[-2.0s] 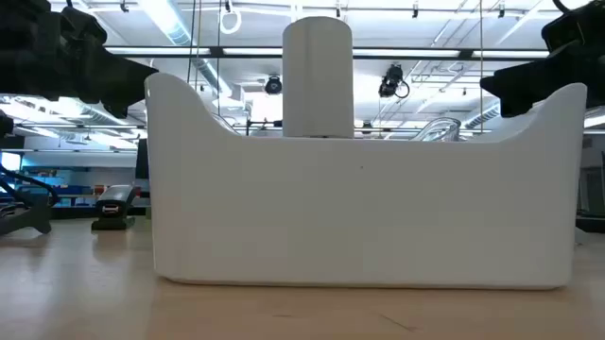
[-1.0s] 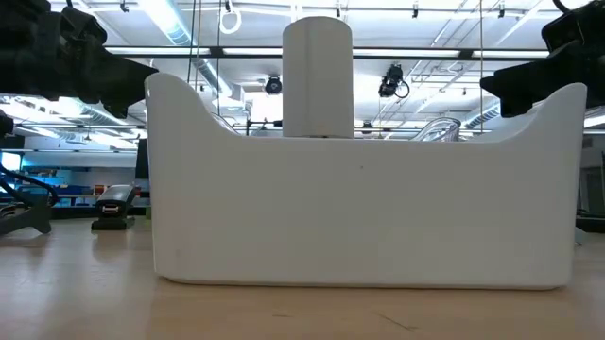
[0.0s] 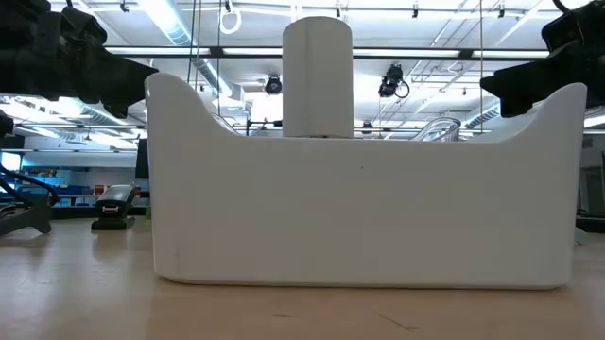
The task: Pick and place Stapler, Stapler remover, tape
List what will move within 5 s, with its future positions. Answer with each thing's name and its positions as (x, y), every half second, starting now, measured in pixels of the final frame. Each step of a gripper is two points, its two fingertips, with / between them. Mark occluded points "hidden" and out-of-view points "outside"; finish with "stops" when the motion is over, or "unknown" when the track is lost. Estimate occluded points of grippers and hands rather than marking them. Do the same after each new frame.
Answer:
robot's left gripper: (165, 86)/(158, 75) (166, 88)/(159, 76) (161, 82)/(149, 71) (165, 86)/(156, 77) (164, 83)/(155, 67) (154, 55)/(140, 28) (149, 46)/(132, 20) (135, 36)/(110, 8) (134, 34)/(108, 7) (136, 35)/(111, 9) (137, 36)/(113, 10)
robot's right gripper: (494, 78)/(482, 85) (494, 77)/(482, 84) (490, 21)/(480, 33) outside/(489, 9) (472, 30)/(466, 42) (541, 90)/(541, 98) (514, 126)/(523, 134) (481, 161)/(504, 169) (500, 189)/(526, 194) (506, 206)/(525, 212) (489, 181)/(498, 185)

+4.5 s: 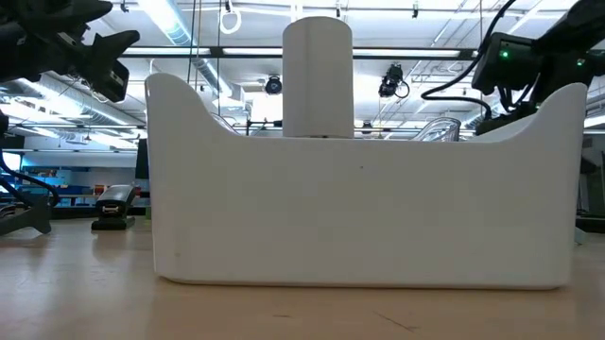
pink stapler: hidden hidden hidden (366, 108) (335, 131) (331, 151) hidden hidden hidden hidden hidden
robot's left gripper: (136, 35)/(111, 9) (137, 36)/(113, 10) (140, 39)/(118, 13) (145, 46)/(125, 23) (145, 58)/(126, 36) (145, 59)/(126, 37) (145, 59)/(126, 37) (145, 59)/(126, 37) (145, 59)/(126, 37) (146, 66)/(128, 45) (146, 70)/(128, 48)
robot's right gripper: (506, 206)/(525, 212) (489, 181)/(498, 185) (431, 88)/(437, 95) (356, 104)/(360, 109) (335, 129)/(338, 134) (325, 157)/(328, 161) (320, 172)/(323, 175) (320, 174)/(328, 176) (325, 161)/(334, 163) (395, 111)/(402, 110) (421, 132)/(434, 129)

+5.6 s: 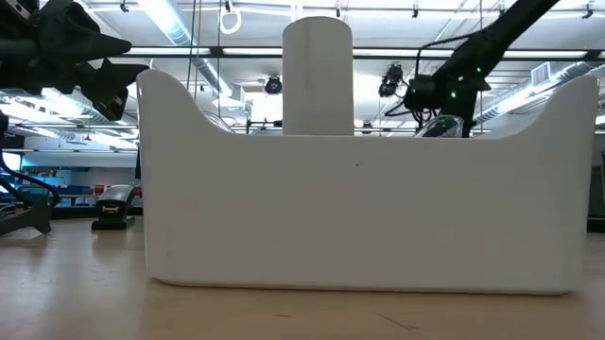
robot's right gripper: (431, 189)/(456, 186) (424, 201)/(452, 202) (428, 210)/(458, 212) (427, 218)/(457, 219) (436, 218)/(447, 218) (440, 220)/(442, 220) (420, 209)/(422, 209) (389, 194)/(407, 200) (386, 208)/(406, 212) (396, 214)/(406, 216) (403, 215)/(403, 215)

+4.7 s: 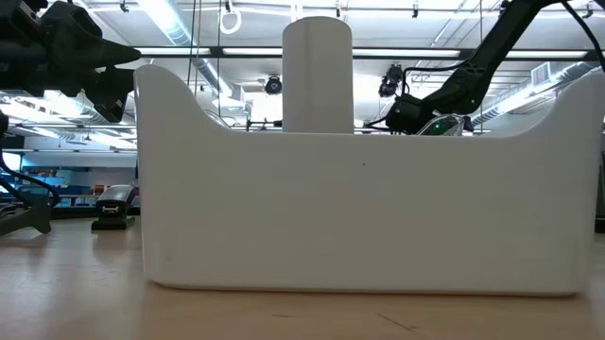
teal staple remover: hidden hidden hidden hidden hidden hidden hidden hidden hidden (427, 79) (386, 28)
robot's right gripper: (398, 213)/(399, 213) (411, 216)/(411, 216) (412, 182)/(412, 182) (410, 194)/(418, 197) (404, 202)/(424, 204) (396, 210)/(415, 211) (401, 221)/(415, 222) (410, 221)/(412, 221) (420, 160)/(421, 160) (423, 82)/(424, 84) (385, 21)/(385, 28)

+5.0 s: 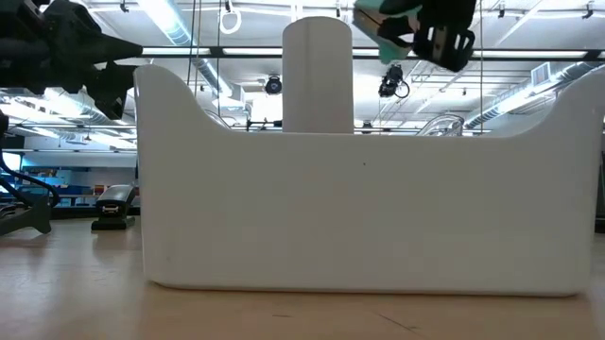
teal staple remover: (386, 28) (386, 42) hidden hidden hidden hidden hidden hidden hidden hidden hidden
robot's left gripper: (154, 72)/(141, 52) (154, 67)/(141, 47) (154, 67)/(141, 46) (154, 67)/(141, 46) (162, 87)/(161, 71) (146, 106)/(155, 102) (173, 158)/(178, 159) (183, 186)/(187, 188) (181, 203)/(184, 206) (181, 199)/(187, 203) (178, 218)/(181, 219)
robot's right gripper: (385, 21)/(385, 28) (385, 33)/(384, 42) outside/(366, 56) outside/(357, 36) outside/(356, 24) outside/(354, 22) outside/(349, 4) outside stops

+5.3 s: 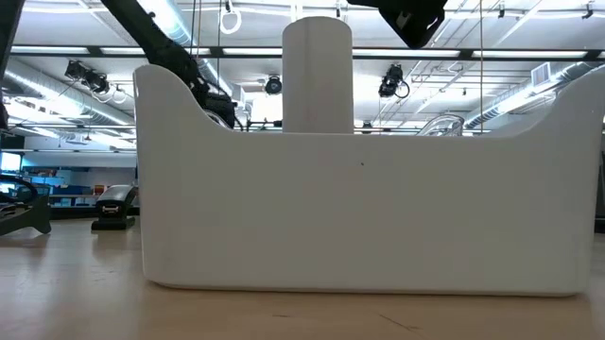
green tape dispenser: hidden (168, 92) (201, 103) (255, 122) (297, 140) hidden hidden hidden hidden hidden hidden
robot's left gripper: (177, 204)/(179, 205) (173, 130)/(174, 126) (211, 50)/(209, 37) (292, 89)/(291, 81) (299, 148)/(299, 144) (296, 152)/(296, 139) (235, 113)/(228, 106) (151, 105)/(136, 106) (25, 162)/(14, 166) (18, 186)/(11, 189) (29, 187)/(26, 193)
robot's right gripper: outside outside/(356, 8) outside/(356, 11) outside/(356, 8) outside/(357, 11) outside/(357, 12) outside/(358, 14) outside/(365, 27) stops

